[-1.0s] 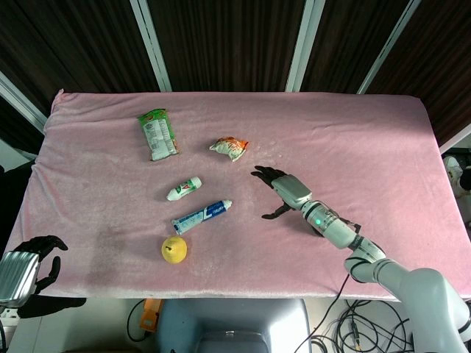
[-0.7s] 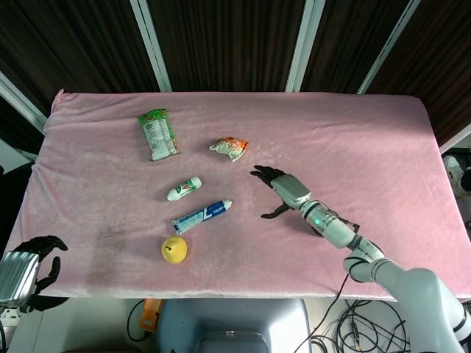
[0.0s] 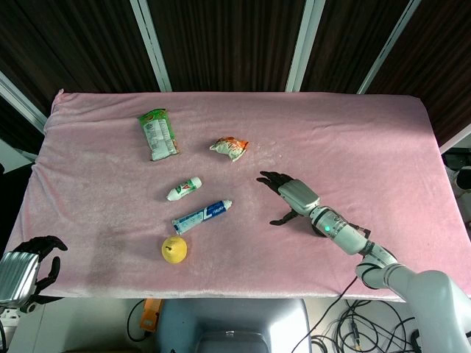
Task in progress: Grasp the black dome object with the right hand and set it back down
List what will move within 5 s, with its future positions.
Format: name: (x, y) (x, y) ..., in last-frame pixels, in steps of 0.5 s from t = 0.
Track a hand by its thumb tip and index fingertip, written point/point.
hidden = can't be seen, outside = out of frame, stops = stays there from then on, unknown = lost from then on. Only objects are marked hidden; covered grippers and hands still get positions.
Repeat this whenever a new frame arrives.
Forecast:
black dome cover: (325, 223) (325, 223) (325, 223) (325, 223) (326, 222) (328, 222) (327, 214) (330, 206) (335, 204) (332, 204) (333, 208)
black round base with dice: (324, 224) (324, 224) (324, 224) (324, 224) (324, 224) (327, 224) (325, 216) (326, 207) (332, 205) (329, 205) (330, 210)
right robot hand: (270, 223)/(257, 179) (297, 235)/(283, 190) (317, 240)/(306, 196) (317, 239)/(309, 204) (317, 238)/(314, 212) (318, 236)/(317, 213) (315, 228)/(315, 207) (316, 219)/(316, 198) (321, 217)/(322, 196) (318, 216)/(319, 196) (320, 221)/(321, 200)

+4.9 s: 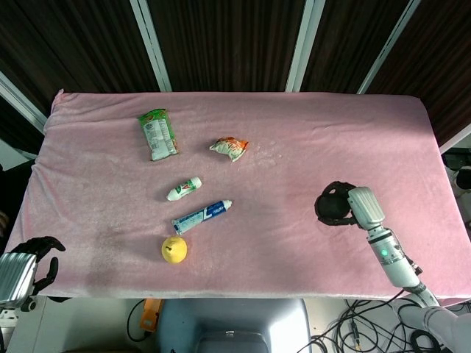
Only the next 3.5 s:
black dome cover: (333, 206) (335, 218) (337, 220) (337, 220) (337, 218) (345, 216) (370, 225) (369, 229)
black round base with dice: (329, 207) (333, 219) stops
right robot hand: (319, 218)/(319, 199) (324, 230)/(326, 207) (328, 234)/(325, 199) (336, 235)/(333, 191) (339, 232)/(341, 204) (346, 229)/(350, 203) (370, 238)/(376, 208) (370, 243)/(378, 196)

